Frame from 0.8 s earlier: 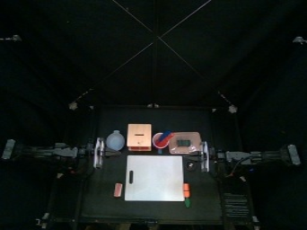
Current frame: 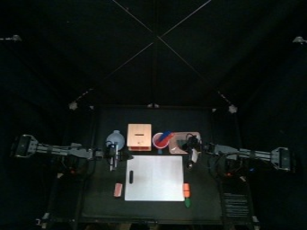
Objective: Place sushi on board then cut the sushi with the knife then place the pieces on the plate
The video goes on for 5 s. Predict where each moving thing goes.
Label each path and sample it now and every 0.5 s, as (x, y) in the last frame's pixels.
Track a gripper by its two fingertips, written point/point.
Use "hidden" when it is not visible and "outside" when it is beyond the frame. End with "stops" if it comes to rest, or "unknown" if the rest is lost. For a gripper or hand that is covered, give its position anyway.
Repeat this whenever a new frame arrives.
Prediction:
dark green sushi roll: (184, 143) (184, 143) (184, 143) (184, 143) (184, 143) (184, 141) (181, 142) (175, 149) (169, 157) (168, 162) (169, 167)
robot's right gripper: (180, 146)/(180, 146) (182, 149)/(185, 138) (182, 147)/(184, 137) (182, 146)/(183, 137) (182, 146)/(183, 139) (180, 143)/(181, 136) (180, 145)/(181, 138) (174, 157)/(176, 149) (170, 162)/(171, 155) (167, 166)/(170, 160) (170, 173)/(171, 166)

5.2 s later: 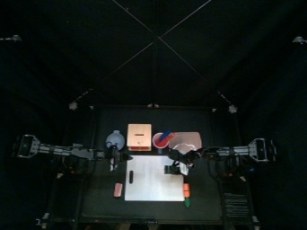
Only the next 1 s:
robot's right gripper: (172, 172)/(172, 165) (172, 165)/(175, 158) (167, 172)/(172, 167)

